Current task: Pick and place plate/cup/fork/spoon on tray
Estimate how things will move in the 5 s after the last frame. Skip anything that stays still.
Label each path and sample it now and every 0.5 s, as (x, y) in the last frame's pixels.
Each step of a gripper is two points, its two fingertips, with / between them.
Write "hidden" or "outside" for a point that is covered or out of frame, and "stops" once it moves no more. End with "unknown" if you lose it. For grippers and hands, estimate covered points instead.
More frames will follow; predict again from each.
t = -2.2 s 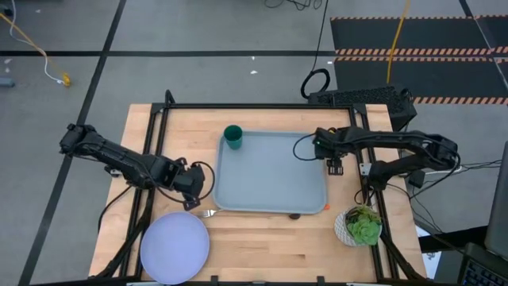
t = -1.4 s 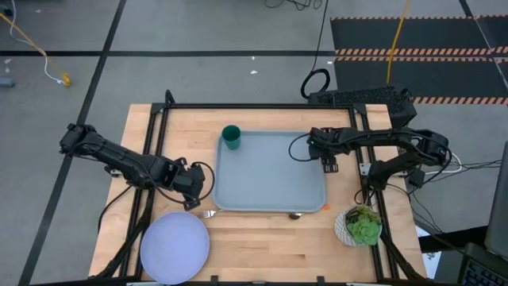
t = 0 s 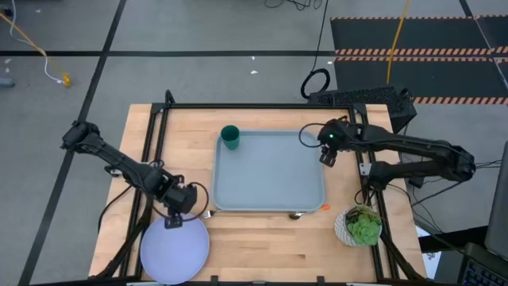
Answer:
lavender plate: (175, 248) (175, 248) (175, 248) (176, 249) (183, 255) (206, 250) (243, 223) (253, 199) (260, 181) (260, 173) (263, 169)
robot's left gripper: (184, 208)/(184, 210) (180, 208)/(179, 216) (181, 210)/(180, 221) (178, 216)/(177, 219) (178, 224)/(178, 224) (200, 222)/(200, 222) (224, 185)/(224, 186) (232, 156)/(232, 156) (251, 149)/(251, 149) (254, 141)/(254, 142) (256, 138)/(256, 139)
robot's right gripper: (321, 146)/(325, 137) (318, 149)/(322, 140) (316, 151)/(320, 142) (315, 153)/(318, 144) (314, 153)/(318, 144) (314, 153)/(318, 144) (314, 153)/(318, 144) (313, 152)/(317, 143) (315, 157)/(318, 147) (312, 159)/(315, 149) (312, 159)/(314, 150)

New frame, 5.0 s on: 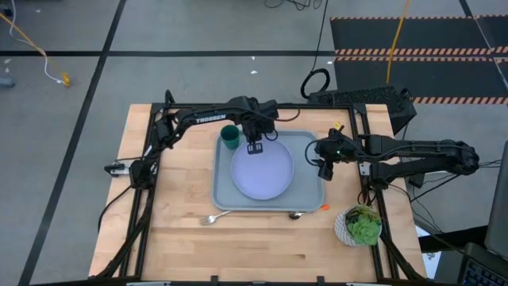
robot's left gripper: (256, 138)/(256, 139) (258, 143)/(259, 145) (256, 147)/(256, 149) (259, 167)/(259, 169) (256, 177)/(255, 179) (258, 175)/(257, 177) (258, 172)/(257, 174) (254, 172)/(254, 174) (259, 168)/(258, 171) (284, 158)/(284, 158) (280, 157)/(280, 157)

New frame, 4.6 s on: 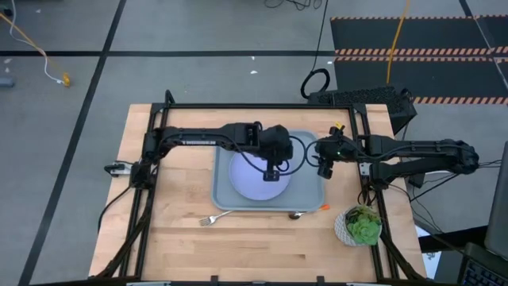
gray-blue tray: (268, 170) (268, 170) (268, 170) (268, 170) (266, 170) (263, 171) (259, 170) stops
lavender plate: (260, 171) (260, 171) (260, 171) (260, 171) (258, 171) (255, 171) (251, 170) stops
orange-handled fork: (219, 215) (219, 215) (219, 215) (219, 215) (219, 218) (220, 221) (225, 228) (228, 231) stops
robot's left gripper: (287, 158)/(287, 159) (278, 150)/(278, 150) (242, 143)/(242, 143) (220, 154)/(220, 154) (209, 156)/(209, 156) stops
robot's right gripper: (312, 155)/(315, 148) (319, 154)/(319, 154) (321, 156)/(321, 156) (327, 160)/(327, 160) (324, 163)/(324, 163) (318, 165)/(318, 165) (313, 164)/(313, 164) (328, 164)/(328, 164) (320, 196)/(320, 196) (314, 211)/(314, 211) (311, 218)/(311, 211)

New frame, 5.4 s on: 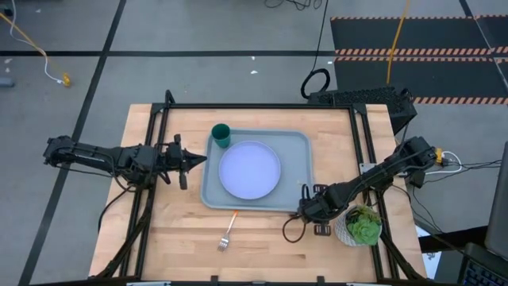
orange-handled spoon: (310, 211) (310, 211) (310, 211) (310, 211) (307, 220) (302, 211) (295, 188) (294, 176) (297, 173) stops
robot's left gripper: (207, 158)/(208, 158) (207, 158)/(208, 158) (207, 157)/(207, 158) (207, 158)/(207, 158) (207, 158)/(207, 158) (207, 158)/(207, 158) (207, 158)/(207, 159) (207, 156)/(207, 156) (206, 147)/(206, 148) (200, 147)/(200, 147) (200, 149)/(200, 149)
robot's right gripper: (316, 217)/(316, 211) (316, 217)/(316, 211) (312, 214)/(312, 209) (313, 214)/(312, 211) (314, 223)/(314, 223) (295, 208)/(295, 208) (288, 185)/(288, 185) (297, 172)/(297, 172) stops

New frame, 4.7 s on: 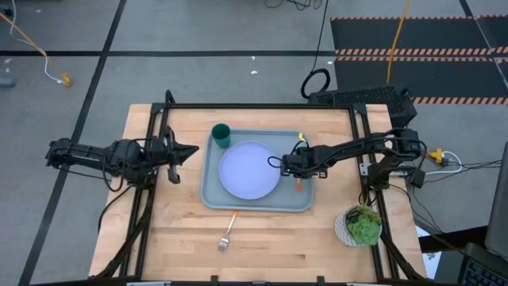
robot's right gripper: (298, 172)/(298, 172) (297, 171)/(298, 171) (296, 171)/(299, 171) (292, 171)/(296, 171) (293, 170)/(295, 170) (275, 162)/(276, 162) (260, 202)/(259, 200) (246, 200)/(245, 197) (246, 215)/(242, 211) (236, 219)/(231, 215) (237, 223)/(232, 220)

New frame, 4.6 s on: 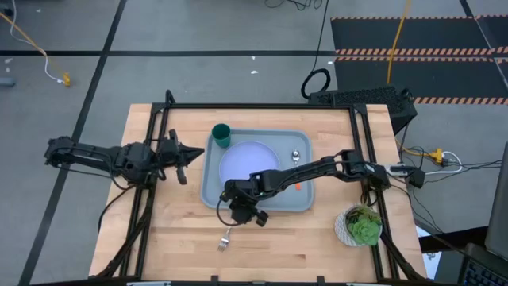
robot's left gripper: (205, 150)/(205, 150) (209, 153)/(209, 154) (217, 199)/(217, 199) (212, 206)/(212, 206) (221, 206)/(228, 212) (227, 224)/(235, 229) (229, 231)/(237, 235) (231, 238)/(232, 239) (234, 245)/(235, 245) (236, 240)/(238, 241) (233, 236)/(236, 238)
robot's right gripper: (237, 221)/(232, 218) (236, 223)/(231, 219) (271, 192)/(268, 187) (290, 131)/(294, 126) (311, 113)/(316, 108) (316, 119)/(321, 114) (311, 126)/(315, 121) stops

